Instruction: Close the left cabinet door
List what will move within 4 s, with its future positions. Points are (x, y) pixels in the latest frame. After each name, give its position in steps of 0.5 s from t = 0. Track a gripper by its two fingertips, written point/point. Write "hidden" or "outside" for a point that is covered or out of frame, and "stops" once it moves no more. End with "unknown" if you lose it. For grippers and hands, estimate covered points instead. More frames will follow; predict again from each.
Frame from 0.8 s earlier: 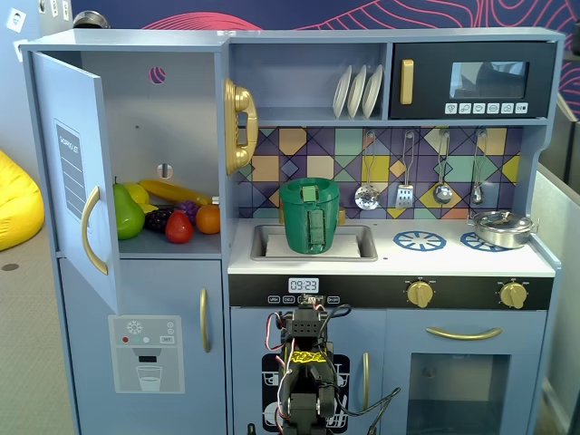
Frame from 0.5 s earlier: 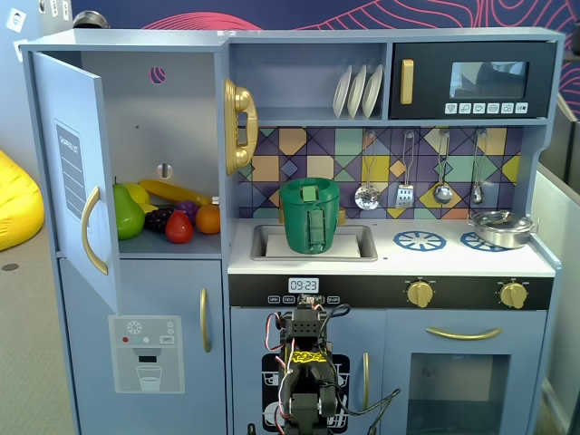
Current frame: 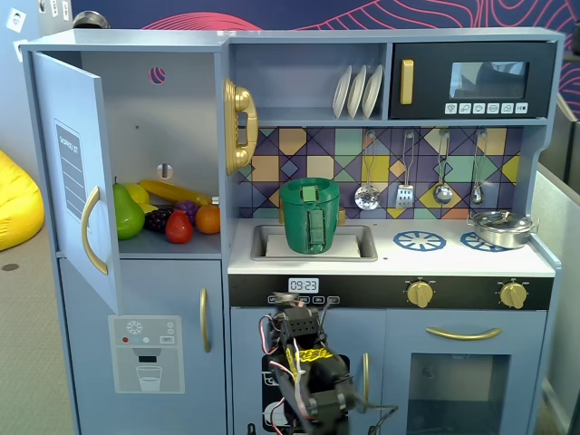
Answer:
blue cabinet door with shopping list: (76, 172) (76, 172) (76, 172) (76, 172) (90, 169) (116, 160) (128, 155) stops
black robot gripper: (282, 324)/(282, 338) (198, 323)/(198, 337) (114, 321)/(113, 336) (30, 320)/(29, 335) (60, 294)/(58, 309) (121, 255)/(116, 269) (184, 257)/(180, 272) (241, 291)/(239, 305) (298, 324)/(297, 338)

